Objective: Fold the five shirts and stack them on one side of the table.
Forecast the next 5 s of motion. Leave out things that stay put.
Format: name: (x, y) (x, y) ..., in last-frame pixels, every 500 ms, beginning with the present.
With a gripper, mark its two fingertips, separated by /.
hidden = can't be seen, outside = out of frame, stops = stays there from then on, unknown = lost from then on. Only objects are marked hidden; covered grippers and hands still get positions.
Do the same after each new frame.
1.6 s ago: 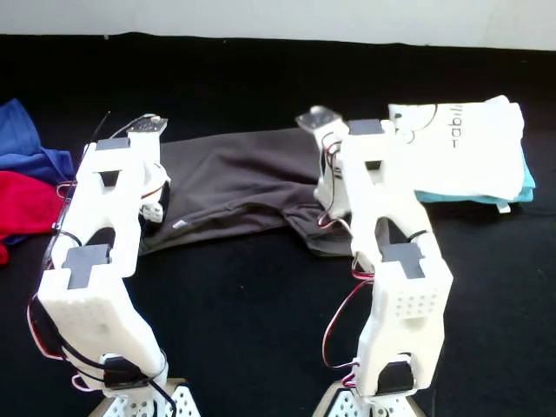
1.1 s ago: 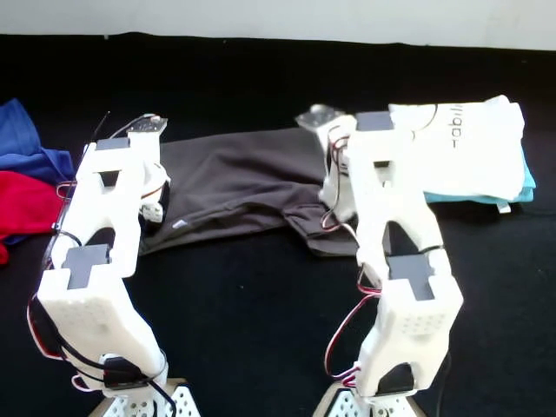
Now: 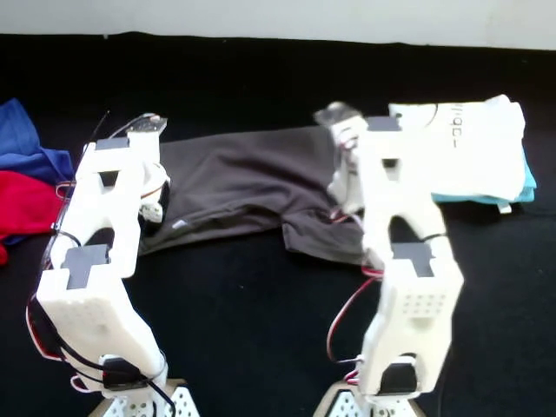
right gripper: (351, 207)/(360, 202) (354, 183)/(364, 179) (346, 167)/(355, 163) (309, 195)/(318, 191) (317, 211)/(326, 206) (346, 182)/(356, 178) (375, 153)/(385, 151) (369, 166)/(382, 161) (303, 234)/(327, 220) (311, 245)/(334, 228) (325, 232)/(332, 228)

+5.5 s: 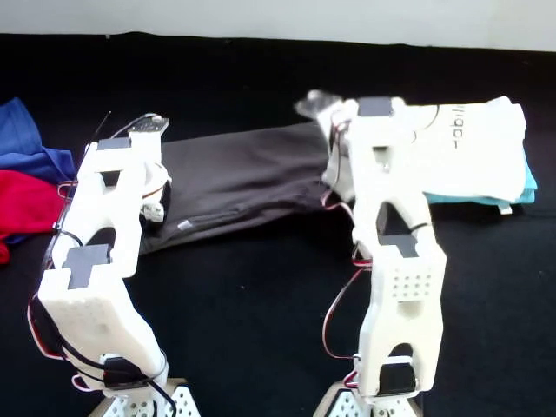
left gripper: (157, 225)/(149, 229) (157, 225)/(149, 229) (157, 225)/(149, 229) (157, 225)/(149, 229) (157, 225)/(149, 229) (157, 225)/(149, 229) (157, 225)/(149, 229) (157, 225)/(149, 229) (157, 218)/(139, 222) (156, 206)/(122, 209) (153, 198)/(119, 201)
right gripper: (344, 189)/(351, 185) (341, 158)/(349, 154) (330, 150)/(340, 146) (313, 163)/(327, 156) (300, 167)/(316, 160) (314, 181)/(330, 175) (344, 205)/(360, 201) (375, 229)/(389, 227) (384, 253)/(398, 252) (380, 277)/(394, 276) (379, 282)/(393, 281)

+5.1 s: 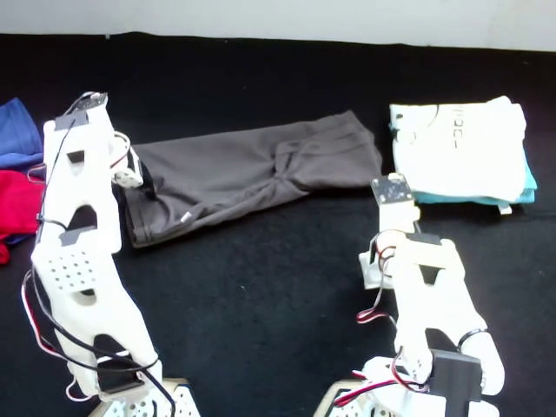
dark gray shirt: (246, 174) (215, 176) (198, 175) (251, 163) (266, 165) (267, 163) (267, 164) (270, 164) stops
left gripper: (153, 196)/(119, 200) (98, 184)/(92, 186) (88, 166)/(82, 168) (232, 142)/(226, 141) (290, 158)/(284, 155) (286, 157)/(259, 147) (245, 160)/(220, 154) (304, 182)/(281, 170) (262, 144)/(242, 136) (282, 129)/(263, 122) (284, 119)/(265, 110)

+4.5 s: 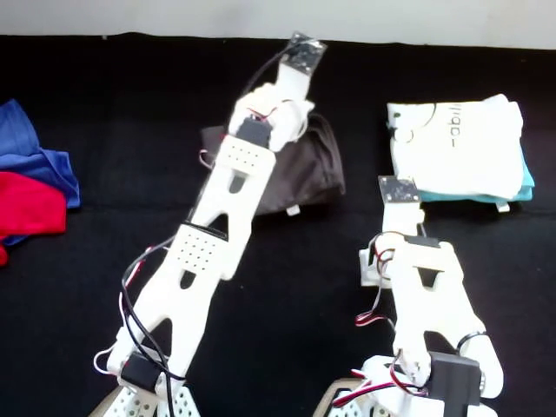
left gripper: (282, 129)/(263, 122) (284, 119)/(265, 110) (285, 108)/(267, 99) (255, 110)/(236, 103) (228, 167)/(208, 162) (211, 182)/(191, 179) (198, 177)/(178, 175) (176, 201)/(158, 200) (161, 227)/(145, 227) stops
right gripper: (379, 280)/(393, 279) (379, 280)/(393, 279) (379, 280)/(393, 279) (379, 280)/(393, 279) (379, 280)/(393, 279) (379, 278)/(392, 277) (378, 275)/(392, 273) (355, 236)/(371, 233) (331, 202)/(352, 196) (324, 193)/(356, 185) (319, 170)/(359, 162)

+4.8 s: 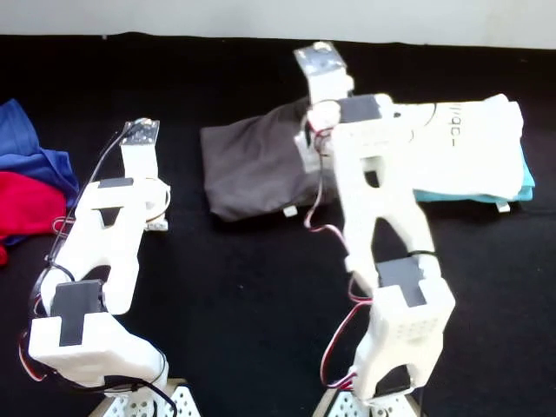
dark gray shirt: (272, 162) (273, 162) (274, 162) (275, 162) (275, 164) (282, 173) (375, 169) (428, 159) (447, 135) (461, 129) (470, 141)
right gripper: (318, 172)/(358, 162) (320, 167)/(361, 161) (323, 163)/(363, 159) (300, 165)/(345, 162) (295, 168)/(334, 165) (311, 177)/(320, 176) (407, 169)/(416, 169) (461, 153)/(470, 154) (465, 134)/(473, 134) (481, 131)/(490, 131) (495, 139)/(509, 139)

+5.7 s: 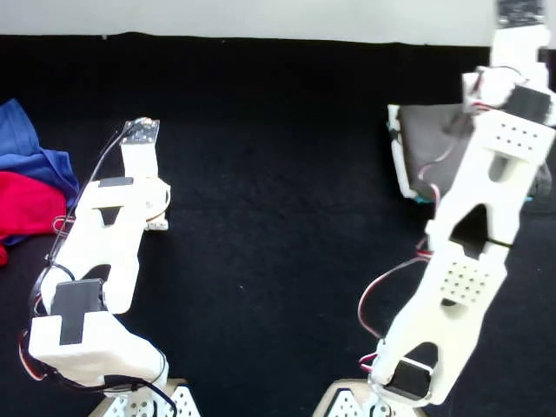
red shirt: (24, 207) (24, 207) (24, 207) (24, 207) (24, 207) (24, 207) (23, 206) (15, 198) (40, 163) (113, 159) (167, 212)
left gripper: (163, 228)/(147, 228) (163, 228)/(147, 228) (163, 228)/(147, 228) (161, 230)/(144, 230) outside outside outside outside outside (68, 154)/(60, 156) (90, 202)/(82, 204)
right gripper: (482, 107)/(513, 108) (493, 144)/(523, 144) (478, 101)/(511, 100) (460, 117)/(493, 111) (433, 185)/(466, 178) (407, 253)/(438, 244) (386, 308)/(415, 297) (386, 308)/(415, 297) (385, 308)/(415, 297) (384, 306)/(414, 296) (384, 302)/(414, 292)

